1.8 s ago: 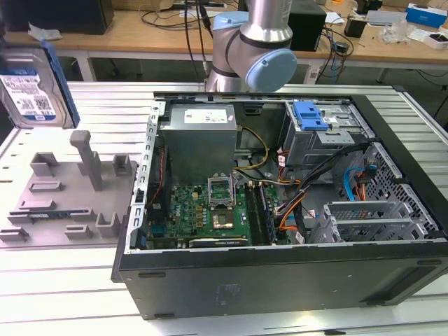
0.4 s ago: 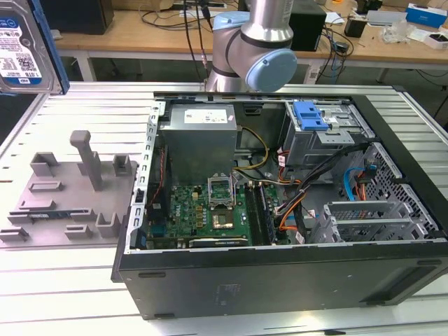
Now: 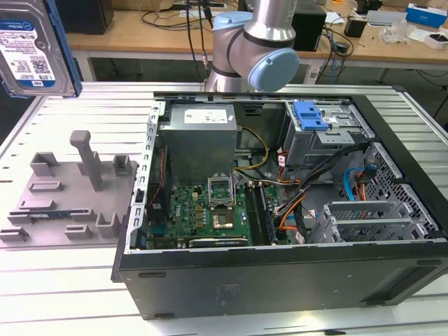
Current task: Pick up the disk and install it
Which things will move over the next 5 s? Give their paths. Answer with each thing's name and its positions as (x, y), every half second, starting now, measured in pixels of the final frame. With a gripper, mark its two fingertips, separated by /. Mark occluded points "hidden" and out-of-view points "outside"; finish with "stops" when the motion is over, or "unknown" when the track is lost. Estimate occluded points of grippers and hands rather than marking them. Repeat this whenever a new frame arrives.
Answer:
hard disk in blue caddy: (33, 50) (45, 52) (55, 54) (62, 56) (72, 59) (83, 62) (93, 66) (104, 71) (118, 78) (134, 84) (154, 90)
gripper: outside (12, 17)/(2, 24) (24, 20)/(15, 27) (34, 22)/(25, 29) (43, 24)/(35, 31) (54, 27)/(46, 34) (66, 32)/(59, 40) (77, 36)/(70, 45) (91, 42)/(85, 51) (107, 48)/(101, 58) (125, 54)/(120, 65)

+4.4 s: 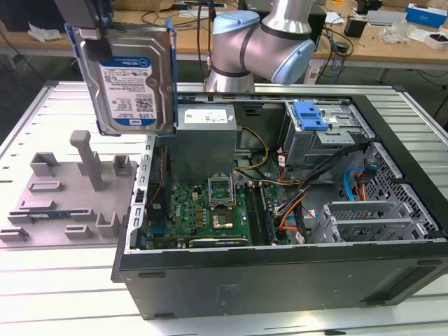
hard disk in blue caddy: (130, 83) (150, 89) (169, 95) (189, 101) (208, 107) (237, 114) (263, 121) (279, 125) stops
gripper: (104, 47)/(98, 57) (121, 53)/(116, 63) (137, 58)/(133, 69) (159, 65)/(157, 76) (180, 70)/(179, 82) (211, 77)/(212, 90) (242, 85)/(245, 98) (257, 88)/(261, 102) stops

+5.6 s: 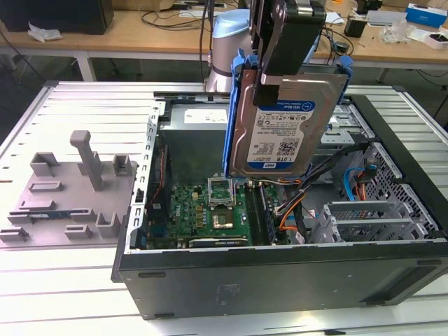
hard disk in blue caddy: (280, 125) (281, 123) (288, 125) (302, 131) (316, 137) (337, 143) (362, 149) (391, 154) (402, 156) (404, 159) (405, 160)
gripper: (258, 88)/(262, 102) (259, 86)/(263, 100) (262, 87)/(266, 102) (272, 93)/(277, 108) (294, 99)/(301, 115) (315, 106)/(323, 122) (339, 110)/(349, 127) (377, 115)/(389, 132) (386, 118)/(398, 135) (390, 121)/(403, 137) (390, 123)/(402, 139)

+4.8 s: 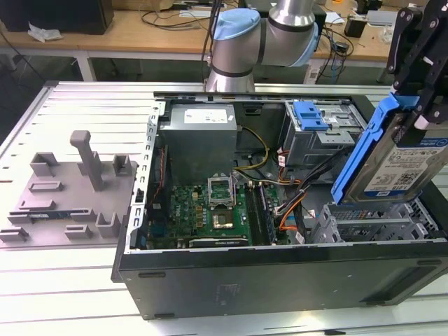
hard disk in blue caddy: (405, 160) (406, 160) (405, 160) (404, 160) (404, 161) (405, 162) (405, 162) (405, 163) (405, 165) (404, 167) (403, 169)
gripper: (390, 123)/(402, 139) (390, 123)/(402, 139) (390, 123)/(403, 139) (388, 122)/(401, 139) (388, 124)/(401, 140) (388, 125)/(401, 142) (388, 125)/(401, 142) (388, 126)/(400, 142) (388, 127)/(400, 144) (388, 130)/(400, 146) (387, 132)/(399, 149)

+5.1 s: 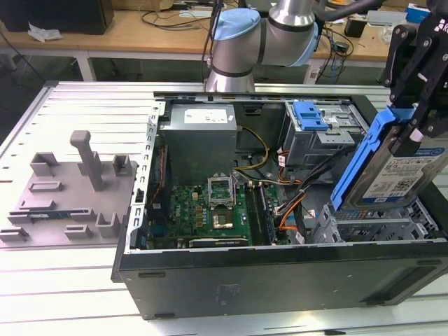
hard disk in blue caddy: (402, 169) (401, 172) (400, 174) (399, 177) (398, 179) (395, 184) (392, 188) (389, 192) (385, 199) (377, 207) (368, 216)
gripper: (386, 133)/(399, 149) (386, 135)/(398, 151) (386, 137)/(397, 154) (386, 139)/(397, 156) (383, 144)/(394, 161) (380, 149)/(390, 166) (377, 154)/(387, 171) (374, 159)/(384, 176) (370, 167)/(379, 184) (366, 174)/(375, 190) (363, 179)/(372, 196)

